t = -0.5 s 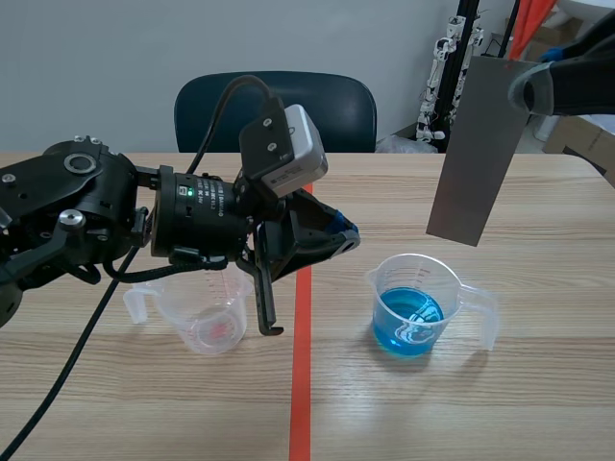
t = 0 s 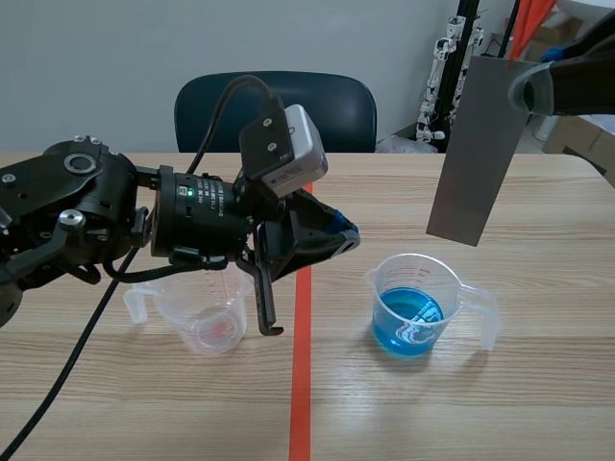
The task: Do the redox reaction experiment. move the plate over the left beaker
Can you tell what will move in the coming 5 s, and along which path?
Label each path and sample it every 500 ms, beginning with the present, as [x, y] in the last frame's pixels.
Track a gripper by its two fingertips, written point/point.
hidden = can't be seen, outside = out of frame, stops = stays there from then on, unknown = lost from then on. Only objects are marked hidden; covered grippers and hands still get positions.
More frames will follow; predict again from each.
gray metal plate with red tag: [480, 149] [480, 149] [480, 149] [474, 146] [435, 140] [376, 134] [284, 129] [204, 148] [180, 170] [176, 180] [170, 180]
robot's left gripper: [347, 227]/[347, 227] [347, 227]/[347, 227] [347, 227]/[347, 227] [234, 246]/[234, 246] [83, 301]/[83, 301] outside outside [22, 433]/[22, 433] outside/[51, 449] outside/[67, 455] outside/[67, 455]
robot's right gripper: [524, 89]/[524, 88] [524, 89]/[524, 88] [524, 89]/[524, 88] [523, 88]/[523, 87] [486, 82]/[486, 81] [410, 86]/[410, 85] [299, 77]/[300, 77] [199, 77]/[199, 76] [190, 123]/[190, 122] [189, 125]/[190, 124] [152, 106]/[153, 106]

